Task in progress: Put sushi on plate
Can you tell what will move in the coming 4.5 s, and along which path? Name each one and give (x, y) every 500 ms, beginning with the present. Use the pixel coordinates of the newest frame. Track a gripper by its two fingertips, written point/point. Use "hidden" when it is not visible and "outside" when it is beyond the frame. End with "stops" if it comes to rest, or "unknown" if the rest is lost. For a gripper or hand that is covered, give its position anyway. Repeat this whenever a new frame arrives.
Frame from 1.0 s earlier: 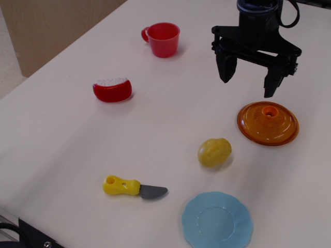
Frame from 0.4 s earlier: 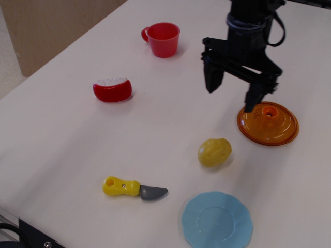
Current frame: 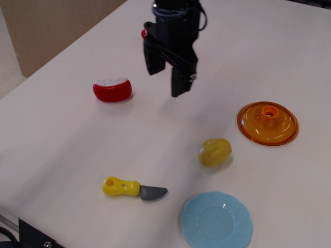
red and white toy sushi: (112, 90) (112, 90) (112, 90) (115, 91) (119, 93) (168, 105) (206, 135) (216, 180) (222, 212) (220, 227)
black robot gripper: (153, 74)/(176, 96) (124, 68)/(141, 90) (108, 67)/(120, 89) (105, 80)/(117, 100) (115, 87)/(124, 104) (164, 100)/(173, 119) (202, 132)/(209, 154) (213, 179)/(217, 203) (219, 211)/(222, 236) (214, 185)/(216, 228)

